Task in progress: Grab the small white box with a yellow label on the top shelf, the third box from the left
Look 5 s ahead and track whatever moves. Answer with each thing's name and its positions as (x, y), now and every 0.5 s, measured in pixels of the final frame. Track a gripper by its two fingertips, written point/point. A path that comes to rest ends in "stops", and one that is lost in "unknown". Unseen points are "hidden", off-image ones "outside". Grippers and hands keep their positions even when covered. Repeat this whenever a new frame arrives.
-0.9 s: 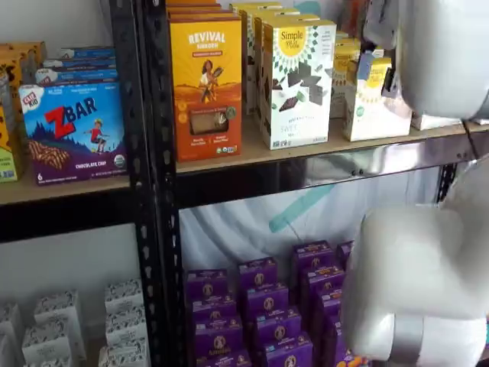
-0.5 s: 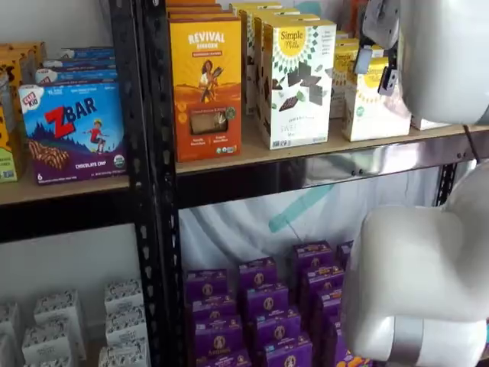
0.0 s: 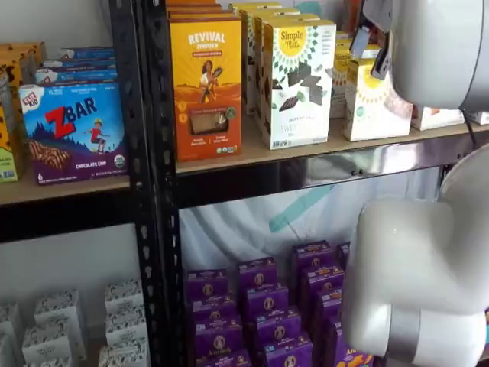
small white and yellow box: (378, 99) (378, 99) (378, 99) (378, 99) (378, 99) (378, 99) (378, 99) (379, 99) (382, 100) (386, 102) (392, 105)
robot gripper: (355, 57)/(377, 78) (359, 53)/(379, 78) (362, 52)/(382, 81) (363, 61)/(383, 88) (366, 65)/(386, 93) (367, 66)/(387, 93) (369, 67)/(385, 93) (368, 70)/(384, 96) (371, 84)/(381, 99) (376, 88)/(384, 101) (380, 90)/(388, 102)

